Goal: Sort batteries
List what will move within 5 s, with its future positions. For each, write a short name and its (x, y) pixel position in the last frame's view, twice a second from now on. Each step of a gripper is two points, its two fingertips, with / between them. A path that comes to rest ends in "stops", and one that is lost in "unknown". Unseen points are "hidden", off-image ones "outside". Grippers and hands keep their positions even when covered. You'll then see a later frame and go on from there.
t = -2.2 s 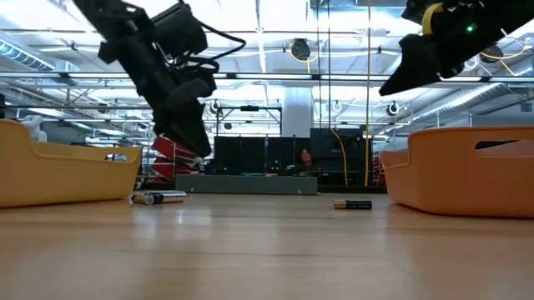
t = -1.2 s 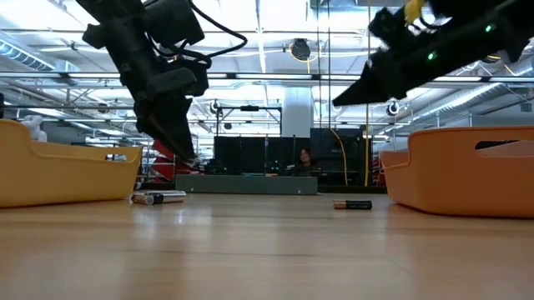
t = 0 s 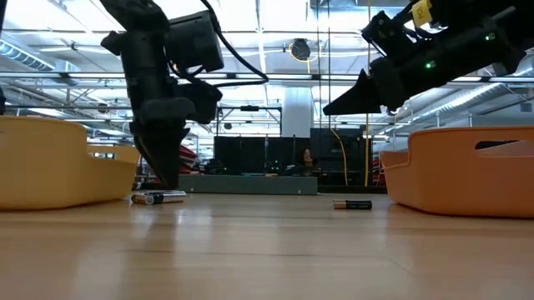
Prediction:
slim copper and black battery: (167, 200) (167, 200) (167, 200) (167, 200) (167, 200) (167, 200) (168, 200) (173, 200) (177, 200) stops
silver battery: (169, 196) (169, 196) (169, 196) (169, 196) (169, 196) (169, 196) (170, 196) (175, 196) (178, 196) stops
robot's left gripper: (171, 188)/(175, 188) (179, 169)/(182, 169) (177, 168)/(172, 170) (159, 173)/(158, 175) (163, 161)/(161, 168) (164, 172)/(168, 175) (165, 178)/(173, 179) (168, 196)/(174, 200) (168, 196)/(173, 199) (167, 207)/(167, 211) (165, 210)/(164, 212)
robot's right gripper: (324, 110)/(327, 110) (324, 112)/(327, 111) (315, 101)/(318, 101) (316, 100)/(319, 100) (312, 105)/(315, 103) (305, 98)/(308, 99) (306, 103)/(309, 103) stops

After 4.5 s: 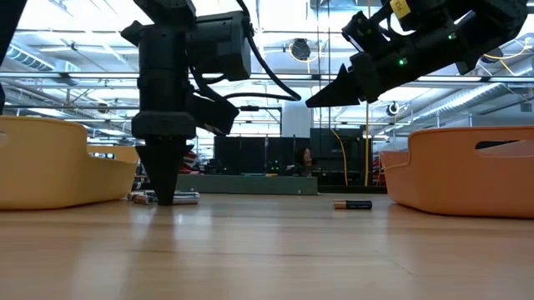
slim copper and black battery: (180, 201) (180, 201) (173, 162) hidden hidden hidden hidden hidden hidden hidden hidden
silver battery: (181, 197) (181, 197) (169, 197) (164, 197) (164, 197) (164, 197) (164, 197) (164, 197) (164, 195) (183, 178) (124, 134)
robot's left gripper: (167, 207)/(167, 211) (165, 210)/(164, 212) (174, 167)/(174, 168) (57, 161)/(54, 161) (54, 172)/(45, 178) (147, 134)/(145, 136) (173, 170)/(173, 175) (174, 195)/(171, 202) (179, 209)/(177, 211) (211, 188)/(209, 190) (155, 112)/(155, 110)
robot's right gripper: (306, 103)/(309, 103) (306, 103)/(309, 104) (308, 108)/(310, 108) (309, 110)/(311, 110) (309, 110)/(311, 110) (310, 111)/(312, 111) (312, 112)/(314, 112) (313, 113)/(315, 113) (316, 119)/(318, 119) (310, 110)/(314, 111) (316, 117)/(319, 118)

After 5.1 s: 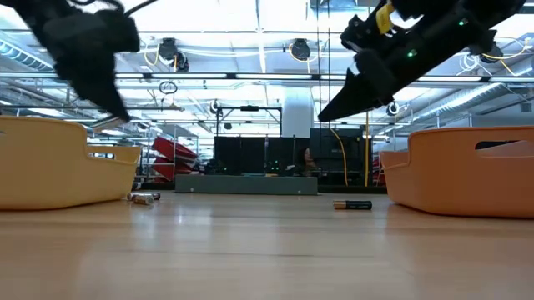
copper and black battery: (142, 199) (142, 199) (142, 199) (142, 199) (142, 199) (142, 199) (149, 200) (154, 199) (158, 199) (154, 199) (150, 200)
silver and black battery: hidden hidden hidden hidden hidden (130, 198) (140, 197) stops
robot's left gripper: (131, 119)/(131, 118) (103, 131)/(103, 127) (166, 119)/(162, 117) (168, 169)/(153, 170) (160, 190)/(142, 194) (149, 205)/(142, 207) (151, 198)/(151, 198) (146, 158)/(146, 158) (180, 165)/(168, 167) (162, 197)/(147, 201) (153, 209)/(150, 210)
robot's right gripper: (318, 117)/(321, 118) (319, 110)/(322, 111) (303, 139)/(305, 137) (305, 138)/(308, 134) (305, 138)/(308, 135) (306, 139)/(309, 136) (306, 139)/(309, 135) (308, 141)/(310, 138) (306, 139)/(308, 136) (307, 140)/(309, 137) (309, 143)/(310, 139)

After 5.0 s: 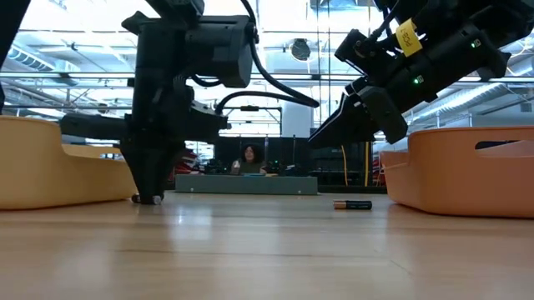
copper and black battery: (150, 200) (164, 143) (102, 151) hidden hidden hidden hidden hidden hidden hidden hidden
robot's left gripper: (153, 209)/(150, 210) (171, 146)/(170, 146) (114, 147)/(113, 147) (97, 183)/(96, 183) (103, 182)/(101, 183) (104, 161)/(101, 161) (165, 137)/(165, 138) (174, 177)/(174, 177) (143, 182)/(141, 183) (141, 181)/(140, 182) (154, 185)/(152, 185)

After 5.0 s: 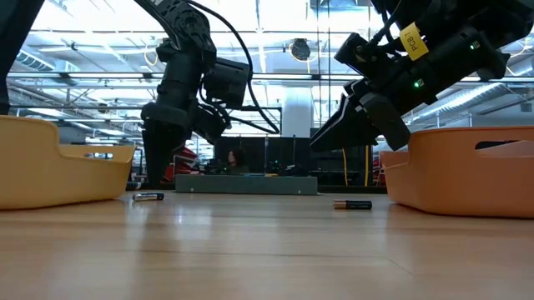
silver and black battery: (149, 197) (149, 197) (149, 197) (149, 197) (149, 197) (149, 197) (157, 197) (166, 191) (178, 167) hidden hidden
silver and black battery: (142, 197) (142, 197) (142, 197) (142, 197) (141, 196) (136, 195) (140, 196) (132, 195) (128, 195) (134, 195) (140, 195)
robot's left gripper: (154, 185)/(152, 185) (155, 185)/(153, 185) (161, 186)/(159, 185) (158, 188)/(148, 188) (153, 187)/(147, 187) (153, 198)/(148, 198) (153, 204)/(149, 204) (157, 206)/(154, 206) (162, 150)/(162, 149) (59, 151)/(54, 151) (142, 139)/(138, 140)

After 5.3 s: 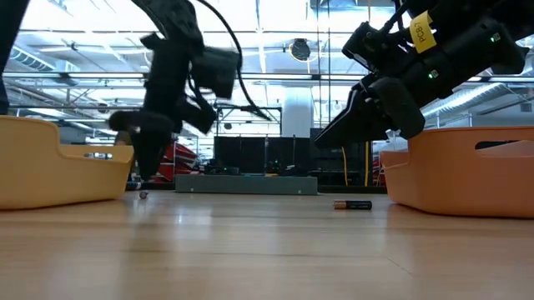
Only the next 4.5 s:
silver and black battery: (143, 195) (146, 194) (146, 194) (154, 194) (165, 193) (179, 193) (186, 193) (183, 193) (108, 116) hidden
robot's left gripper: (152, 174)/(146, 178) (156, 182)/(140, 189) (164, 187)/(137, 191) (159, 195)/(151, 196) (164, 185)/(164, 185) (182, 178)/(170, 182) (185, 198)/(170, 202) (179, 198)/(177, 198) (102, 119)/(101, 117) (35, 169)/(32, 169)

